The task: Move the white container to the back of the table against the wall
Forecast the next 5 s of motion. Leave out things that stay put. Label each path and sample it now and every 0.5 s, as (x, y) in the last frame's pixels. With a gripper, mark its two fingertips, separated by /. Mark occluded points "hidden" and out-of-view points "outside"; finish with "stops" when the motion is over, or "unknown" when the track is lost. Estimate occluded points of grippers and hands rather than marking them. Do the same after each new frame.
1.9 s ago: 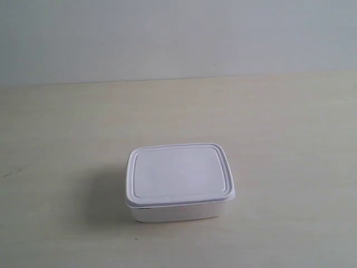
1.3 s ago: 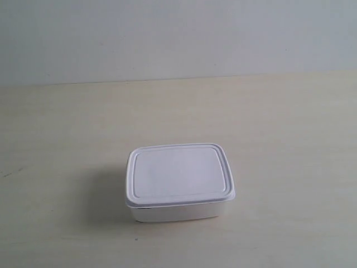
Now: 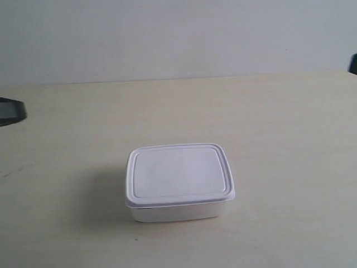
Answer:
white lidded container: (180, 182) (180, 182) (180, 182) (180, 182) (180, 182) (180, 182) (179, 177) (178, 166) (177, 160) (176, 158) (175, 152)
robot's left gripper: (26, 110)/(27, 109) (134, 171)/(134, 171) (133, 245)/(133, 245) (142, 231)/(142, 231) (145, 225)/(146, 225) (148, 226)/(148, 226) (150, 215)/(150, 215) (152, 192)/(152, 192) (149, 185)/(149, 185) (150, 183)/(150, 183) (145, 175)/(145, 175)
robot's right gripper: (348, 63)/(348, 64) (235, 147)/(235, 147) (247, 219)/(248, 219) (230, 229)/(230, 229) (225, 219)/(225, 219) (224, 218)/(224, 218) (217, 213)/(217, 213) (203, 191)/(203, 191) (201, 196)/(201, 196) (193, 189)/(194, 189) (202, 178)/(202, 178)

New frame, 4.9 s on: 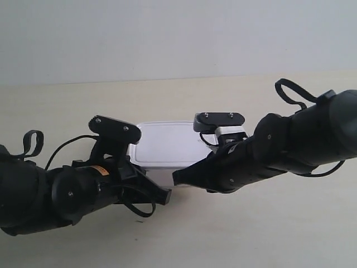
white lidded container: (175, 154) (177, 144) (179, 134) (181, 124) (180, 114) (180, 106) (179, 98) (178, 90) (177, 85) stops
robot's left gripper: (146, 176)/(147, 176) (153, 172)/(153, 172) (155, 159)/(156, 159) (153, 151)/(153, 151) (152, 139)/(152, 139) (157, 131)/(157, 131) (152, 113)/(153, 113) (155, 109)/(155, 109) (151, 103)/(151, 103) (153, 101)/(153, 101) (149, 101)/(149, 101)
robot's right gripper: (199, 183)/(200, 183) (196, 168)/(196, 168) (200, 160)/(200, 160) (201, 149)/(201, 149) (198, 138)/(198, 138) (197, 126)/(197, 126) (196, 115)/(196, 115) (194, 106)/(194, 106) (188, 102)/(188, 102) (189, 101)/(189, 101) (196, 106)/(196, 106)

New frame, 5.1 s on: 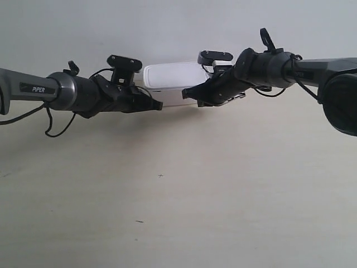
robot's left gripper: (145, 101)/(145, 101) (139, 97)/(139, 98) (136, 93)/(137, 93) (137, 93)/(137, 93) (136, 105)/(136, 105) (98, 78)/(98, 78) (59, 51)/(60, 51) outside outside outside outside
robot's right gripper: (198, 105)/(198, 105) (199, 103)/(199, 103) (194, 101)/(195, 101) (191, 101)/(191, 101) (193, 107)/(193, 107) (232, 78)/(232, 78) (288, 72)/(288, 72) outside outside outside outside

